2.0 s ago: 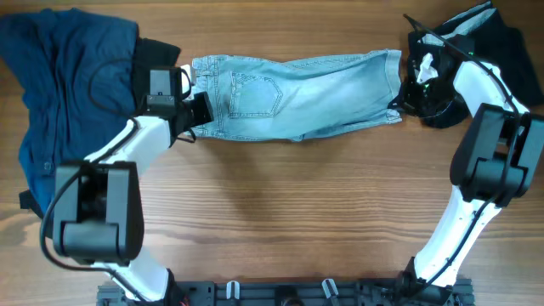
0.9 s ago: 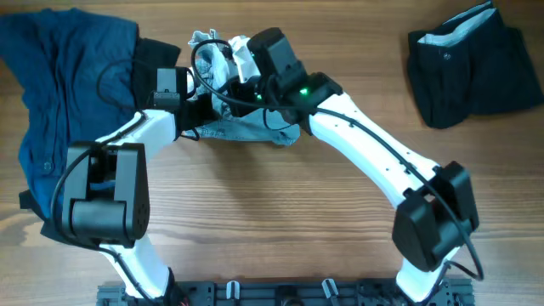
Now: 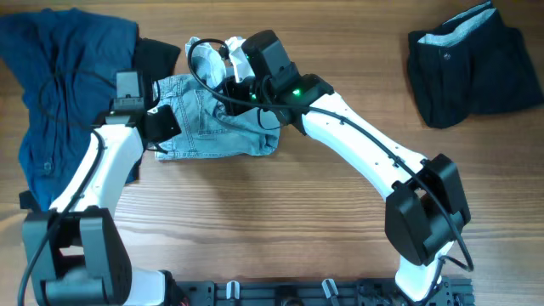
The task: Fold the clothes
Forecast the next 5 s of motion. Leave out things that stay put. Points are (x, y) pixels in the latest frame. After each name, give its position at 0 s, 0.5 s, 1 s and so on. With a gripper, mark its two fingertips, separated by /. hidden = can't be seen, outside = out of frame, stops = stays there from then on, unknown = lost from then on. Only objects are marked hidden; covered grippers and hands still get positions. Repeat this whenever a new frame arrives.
light blue denim shorts: (218, 110) (232, 107) (248, 107) (264, 108) (269, 107) (269, 107) (274, 102) (286, 89) (293, 80) (308, 77) (383, 67)
robot's left gripper: (164, 128)/(164, 128) (165, 134)/(165, 134) (226, 121)/(229, 120) (190, 130)/(217, 122) (147, 121)/(170, 106) (180, 116)/(206, 108) stops
robot's right gripper: (214, 93)/(215, 93) (217, 94)/(218, 94) (234, 80)/(235, 80) (235, 82)/(236, 82) (229, 117)/(260, 101) (312, 125)/(347, 138) (314, 142)/(319, 145) (338, 72)/(373, 81) (294, 108)/(322, 129) (301, 110)/(305, 112) (392, 49)/(397, 48)

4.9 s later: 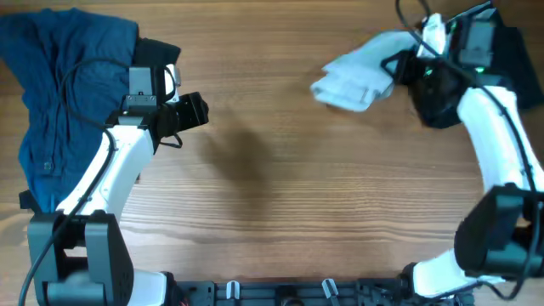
light blue denim shorts: (374, 70) (420, 58) (454, 52) (468, 56) (473, 60) stops
robot's right gripper: (383, 63)/(388, 64) (470, 13)/(477, 9) (463, 44)/(468, 39) (503, 50)/(512, 44) (524, 14)/outside (505, 16)/(540, 37) (485, 38)/(519, 57) outside (466, 95)/(519, 113) (481, 161)/outside (386, 155)/(431, 149)

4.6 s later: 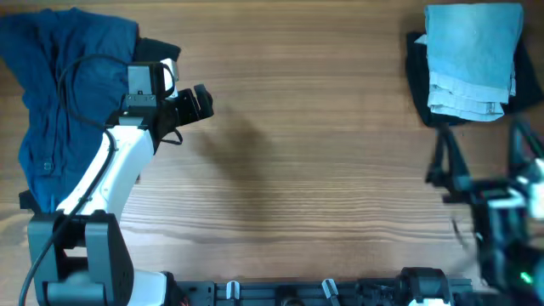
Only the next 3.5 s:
robot's left gripper: (175, 109)/(210, 99) (175, 109)/(210, 99) (175, 109)/(210, 99) (183, 107)/(220, 102) (162, 157)/(201, 156) (152, 165)/(191, 164) (147, 163)/(187, 162) (147, 163)/(187, 162)
robot's right gripper: (449, 125)/(516, 116) (384, 158)/(427, 152) stops

